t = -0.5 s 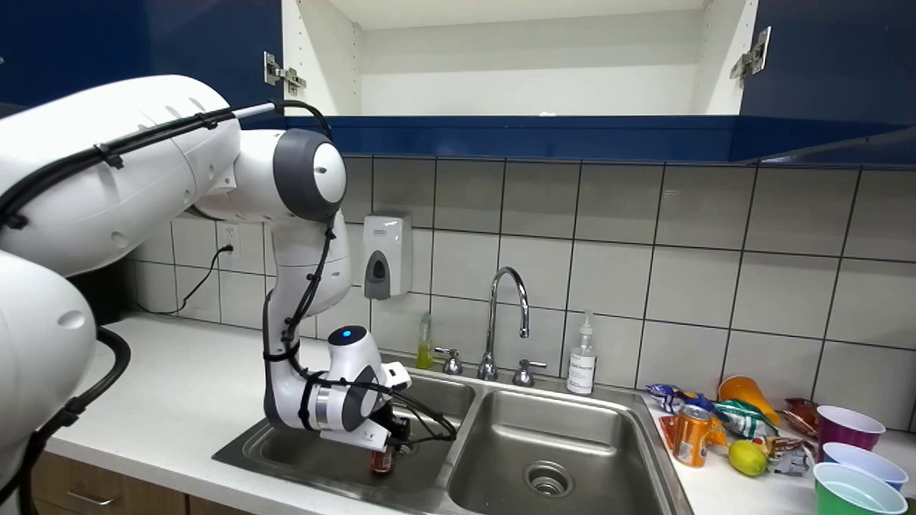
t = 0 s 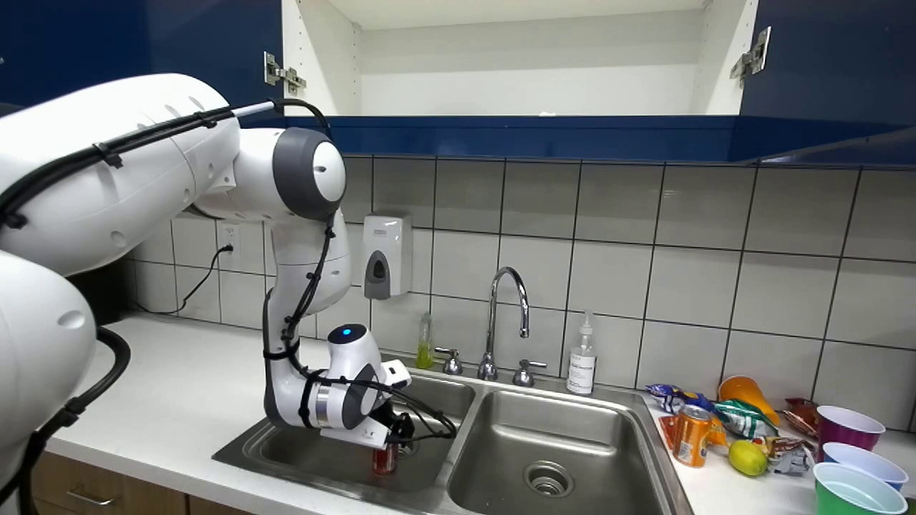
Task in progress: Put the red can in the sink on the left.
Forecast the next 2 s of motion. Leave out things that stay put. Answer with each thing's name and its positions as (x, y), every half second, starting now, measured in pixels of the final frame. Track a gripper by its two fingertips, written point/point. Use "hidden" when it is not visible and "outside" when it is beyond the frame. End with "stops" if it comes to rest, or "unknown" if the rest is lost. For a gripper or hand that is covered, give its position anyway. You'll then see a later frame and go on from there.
gripper: (403, 442)/(368, 438) (400, 438)/(365, 433) (403, 430)/(368, 425) (396, 414)/(360, 408) (380, 404)/(343, 398)

